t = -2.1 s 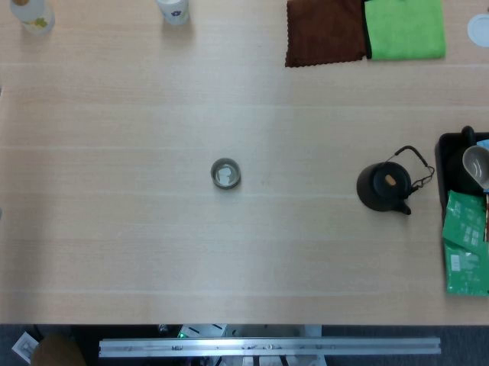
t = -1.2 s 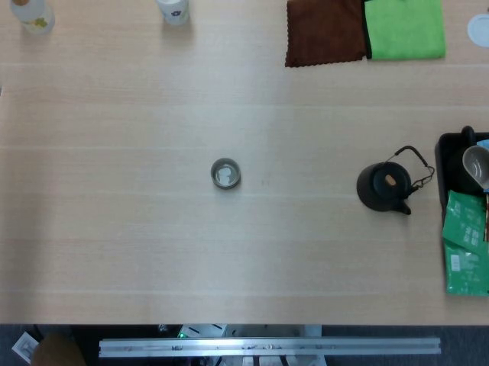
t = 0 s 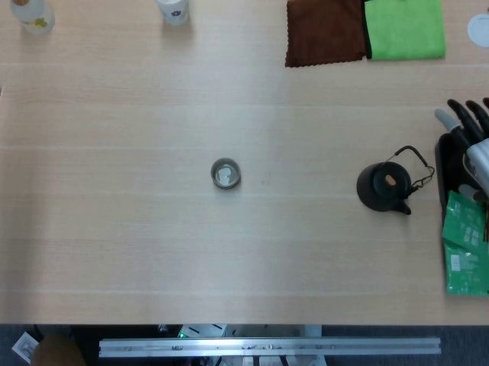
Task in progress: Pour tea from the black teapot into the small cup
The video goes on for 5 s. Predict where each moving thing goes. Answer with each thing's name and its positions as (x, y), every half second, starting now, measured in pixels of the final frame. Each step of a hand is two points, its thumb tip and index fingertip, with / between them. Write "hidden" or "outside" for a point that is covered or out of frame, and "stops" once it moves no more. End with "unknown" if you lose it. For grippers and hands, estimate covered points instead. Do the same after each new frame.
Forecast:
black teapot: (387, 185) (387, 185) (387, 185) (381, 181) (372, 176) (364, 166) (364, 166) (365, 168) (364, 175) (357, 190) (349, 201)
right robot hand: (461, 188)/(438, 113) (431, 197)/(398, 127) (420, 199)/(384, 132) (408, 197)/(371, 129) (395, 193)/(358, 122) (390, 186)/(353, 113) (412, 180)/(390, 118) (410, 178)/(389, 127) (417, 195)/(393, 145) (417, 220)/(391, 168) (409, 239)/(378, 187)

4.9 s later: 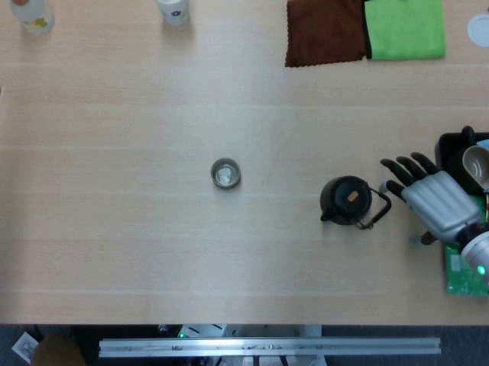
black teapot: (349, 201) (349, 201) (349, 201) (349, 201) (346, 190) (346, 176) stops
right robot hand: (412, 239)/(383, 188) (403, 239)/(366, 185) (380, 230)/(336, 168) (366, 236)/(319, 176) (357, 223)/(314, 160) (364, 207)/(327, 142) (374, 221)/(340, 169) (376, 226)/(349, 185) (376, 230)/(352, 193) (379, 235)/(356, 200) (380, 237)/(361, 207)

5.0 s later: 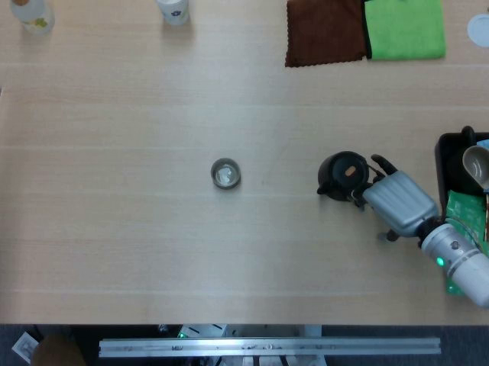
black teapot: (346, 177) (346, 181) (358, 193) (358, 181) (363, 178) (370, 173) (377, 169) (383, 163) (387, 153) (413, 144) (421, 144)
left robot hand: outside outside outside outside outside outside outside outside (5, 213)/(0, 153) (91, 211)/(105, 149) (148, 207)/(167, 157)
right robot hand: (380, 237)/(361, 207) (362, 222)/(368, 209) (362, 208)/(377, 195) (362, 197)/(383, 184) (356, 192)/(393, 177) (357, 182)/(401, 173) (364, 167)/(406, 172) (373, 155)/(409, 170) (375, 145)/(411, 160) (401, 135)/(436, 152) (409, 134)/(446, 151)

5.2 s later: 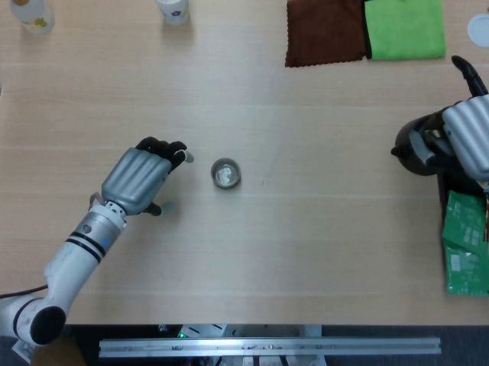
black teapot: (424, 144) (426, 143) (430, 143) (434, 143) (439, 143) (445, 142) (442, 143) (419, 146) (393, 148) (362, 149) (327, 149)
small grey cup: (225, 173) (225, 173) (225, 173) (227, 175) (238, 178) (256, 180) (254, 175) stops
left robot hand: (171, 206)/(191, 159) (201, 201)/(220, 153) (211, 193)/(228, 151) (215, 192)/(229, 155) (228, 194)/(240, 160) (245, 196)/(257, 162) (237, 190)/(256, 142) (177, 170)/(194, 115) (91, 165)/(95, 103) (35, 179)/(28, 114) (21, 191)/(12, 125)
right robot hand: (413, 133)/(450, 151) (415, 133)/(452, 150) (419, 133)/(456, 149) (422, 134)/(458, 151) (426, 135)/(463, 151) (432, 133)/(468, 150) (428, 134)/(465, 152) (400, 142)/(435, 158) (370, 148)/(402, 161) (334, 151)/(364, 163) (295, 154)/(323, 163)

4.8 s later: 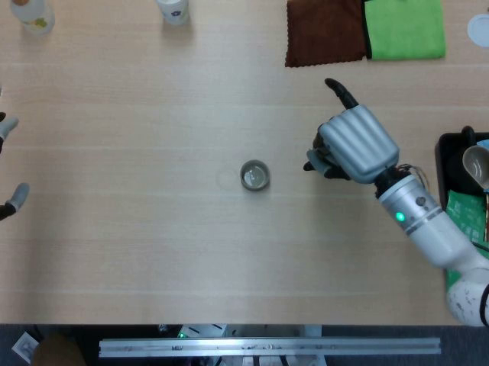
black teapot: (342, 149) (305, 148) (298, 141) (297, 138) (296, 140) (293, 146) (293, 151) (327, 141) (346, 138) (348, 143) (346, 145)
left robot hand: (25, 186)/(16, 120) (15, 198)/(5, 133) (13, 202)/(2, 137) (12, 203)/(0, 139) (11, 204)/(0, 140) (9, 203)/(0, 140) (12, 202)/(2, 137) (19, 203)/(11, 138) (22, 203)/(15, 139) (26, 203)/(20, 139) (29, 202)/(23, 139)
right robot hand: (310, 153)/(338, 163) (272, 155)/(299, 162) (260, 151)/(287, 157) (258, 149)/(283, 154) (257, 151)/(283, 156) (261, 156)/(287, 162) (262, 155)/(290, 164) (301, 136)/(329, 148) (323, 131)/(350, 144) (329, 135)/(354, 147) (330, 141)/(348, 140)

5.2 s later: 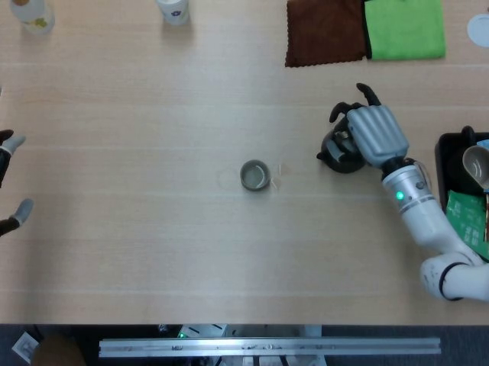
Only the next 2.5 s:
left robot hand: (30, 202)/(24, 139) (30, 201)/(24, 138) (30, 201)/(25, 137) (29, 197)/(24, 134) (27, 194)/(21, 130) (19, 201)/(15, 139)
right robot hand: (329, 143)/(345, 136) (327, 154)/(336, 129) (332, 156)/(327, 95) (394, 151)/(398, 87) (470, 146)/(487, 88) outside

